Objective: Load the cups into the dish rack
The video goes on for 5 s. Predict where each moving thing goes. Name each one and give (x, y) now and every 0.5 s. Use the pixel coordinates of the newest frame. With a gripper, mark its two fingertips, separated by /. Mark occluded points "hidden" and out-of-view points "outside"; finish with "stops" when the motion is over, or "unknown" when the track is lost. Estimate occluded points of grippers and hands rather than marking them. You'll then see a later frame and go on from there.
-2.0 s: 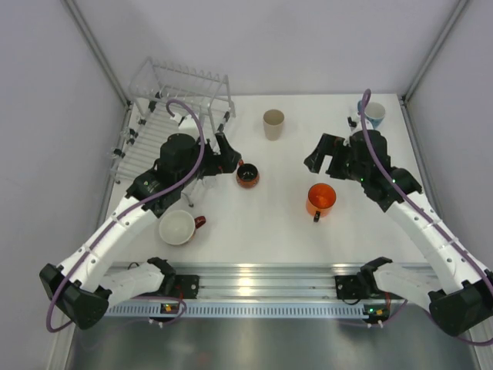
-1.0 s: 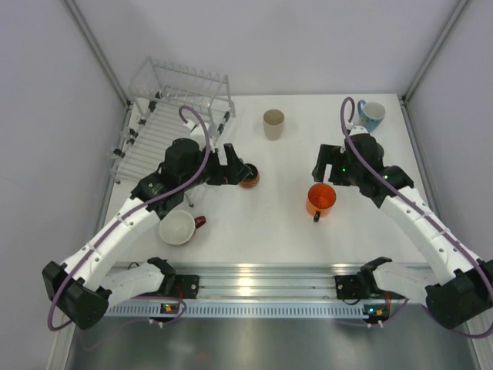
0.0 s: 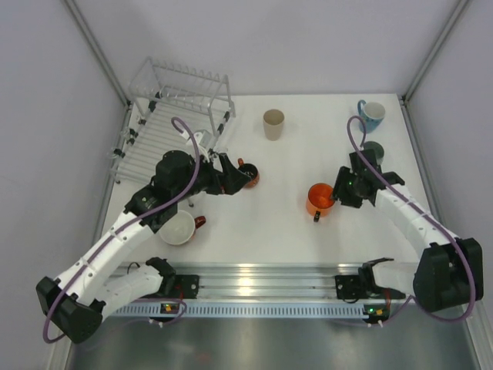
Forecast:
orange mug with black handle: (320, 200) (315, 190) (310, 179) (307, 164) (298, 156) (294, 156) (293, 157) (271, 153) (215, 142) (168, 138) (165, 137)
robot's left gripper: (229, 177)/(250, 178) (235, 177)/(253, 178) (250, 180)/(263, 179) (260, 180)/(266, 175) (278, 184)/(284, 178) (290, 178)/(292, 175) (291, 179)/(291, 178) (284, 173)/(284, 172) (232, 151)/(235, 150) (166, 155)/(169, 152) (168, 153)/(170, 151)
robot's right gripper: (330, 198)/(341, 203) (331, 198)/(331, 198) (321, 186)/(322, 187) (317, 166)/(317, 166) (305, 156)/(305, 156) (299, 158)/(299, 158) (297, 159)/(298, 159) (293, 162)/(300, 161) (305, 164)/(317, 163) (314, 168)/(327, 166) (321, 170)/(336, 167)

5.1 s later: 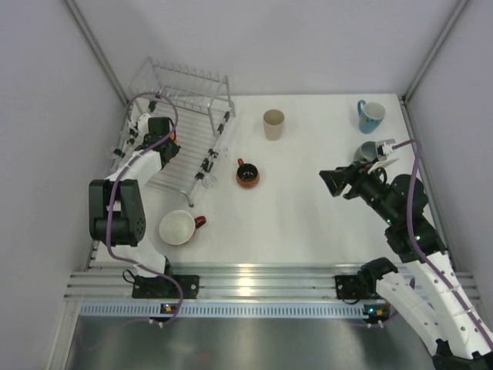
orange mug with black handle: (165, 137) (169, 130) (167, 125) (166, 123) (164, 122) (163, 121) (165, 118) (168, 114) (172, 110) stops
robot's left gripper: (169, 152)/(171, 150) (171, 145)/(174, 143) (171, 140)/(174, 138) (165, 132)/(172, 128) (161, 138)/(172, 130) (151, 132)/(151, 132) (156, 132)/(156, 132) (159, 121)/(159, 121) (165, 117)/(165, 117) (166, 128)/(166, 128) (171, 122)/(171, 122)
robot's right gripper: (321, 171)/(336, 168) (324, 170)/(340, 167) (327, 170)/(344, 167) (329, 169)/(346, 166) (331, 170)/(348, 167) (332, 173)/(350, 170) (332, 173)/(349, 170) (329, 171)/(346, 168) stops

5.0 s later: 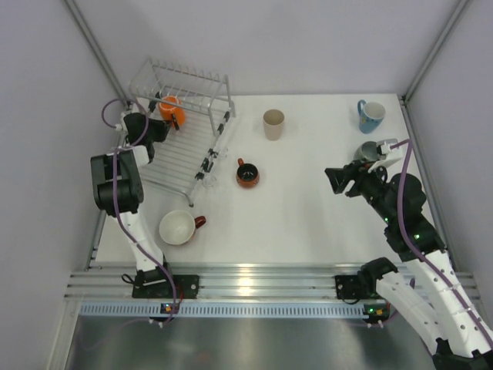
robot's left gripper: (171, 122)/(171, 122) (170, 119)/(170, 119) (158, 126)/(158, 126) (143, 138)/(147, 127) (167, 142)/(186, 126) (239, 168)/(262, 169) (244, 177)/(265, 182) (236, 170)/(257, 177) (227, 168)/(250, 173) (224, 167)/(247, 171) (223, 168)/(246, 171)
robot's right gripper: (327, 168)/(344, 166) (326, 168)/(344, 166) (328, 169)/(345, 166) (324, 167)/(341, 165) (321, 158)/(339, 159) (326, 154)/(345, 159) (364, 145)/(380, 154) (377, 105)/(394, 112) (382, 106)/(392, 117) (380, 115)/(388, 126) (375, 118)/(381, 126)

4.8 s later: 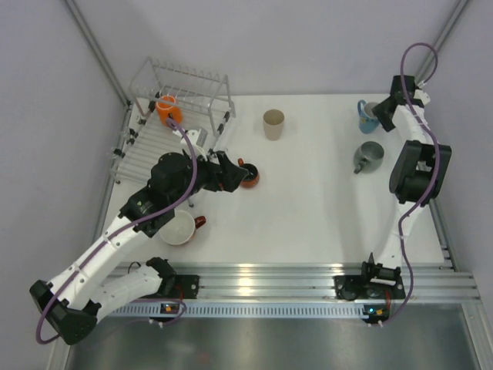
blue floral mug: (371, 116) (365, 117) (349, 109) (332, 100) (311, 103) (282, 129) (271, 133) (269, 133) (245, 127) (195, 139) (172, 147)
robot's left gripper: (223, 167)/(246, 171) (224, 169)/(248, 169) (230, 170)/(253, 170) (241, 151)/(259, 146) (257, 144)/(265, 135) (265, 149)/(268, 138) (267, 148)/(266, 143) (265, 147)/(264, 145) (246, 136)/(248, 135) (193, 153)/(197, 152) (174, 161)/(177, 160)
robot's right gripper: (376, 117)/(383, 127) (376, 120)/(379, 122) (375, 123)/(376, 124) (375, 95)/(375, 95) (329, 97)/(330, 96) (300, 119)/(301, 119) (289, 125)/(290, 124) (285, 128)/(293, 123) (288, 133)/(308, 121) (297, 129)/(327, 118) (307, 128)/(339, 117)

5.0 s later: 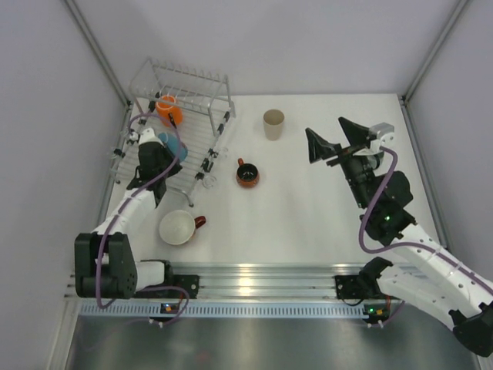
blue floral mug: (171, 148) (177, 142) (182, 136) (184, 134) (185, 135) (185, 135) (186, 133) (191, 127) (195, 124) stops
robot's left gripper: (174, 161)/(177, 159) (178, 154)/(181, 153) (180, 149)/(185, 148) (179, 140)/(186, 138) (174, 135)/(183, 131) (173, 137)/(173, 137) (178, 139)/(178, 139) (181, 132)/(181, 132) (189, 130)/(189, 130) stops

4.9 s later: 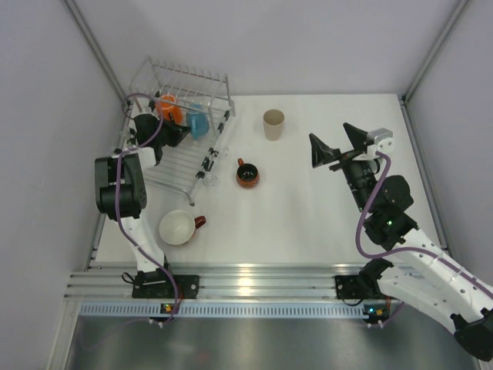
robot's left gripper: (191, 129)/(191, 129) (184, 128)/(184, 128) (159, 128)/(163, 124) (155, 143)/(176, 132) (206, 163)/(227, 162) (212, 163)/(230, 158) (214, 164)/(232, 160) (220, 166)/(236, 163) (221, 164)/(236, 161) (234, 157)/(244, 149) (241, 143)/(244, 133)
robot's right gripper: (311, 133)/(344, 123) (309, 134)/(341, 124) (297, 124)/(328, 120) (283, 134)/(311, 134) (302, 130)/(324, 134) (294, 119)/(307, 122) (284, 119)/(296, 122) (279, 117)/(290, 120) (284, 132)/(285, 133) (302, 122)/(302, 123) (290, 111)/(290, 111)

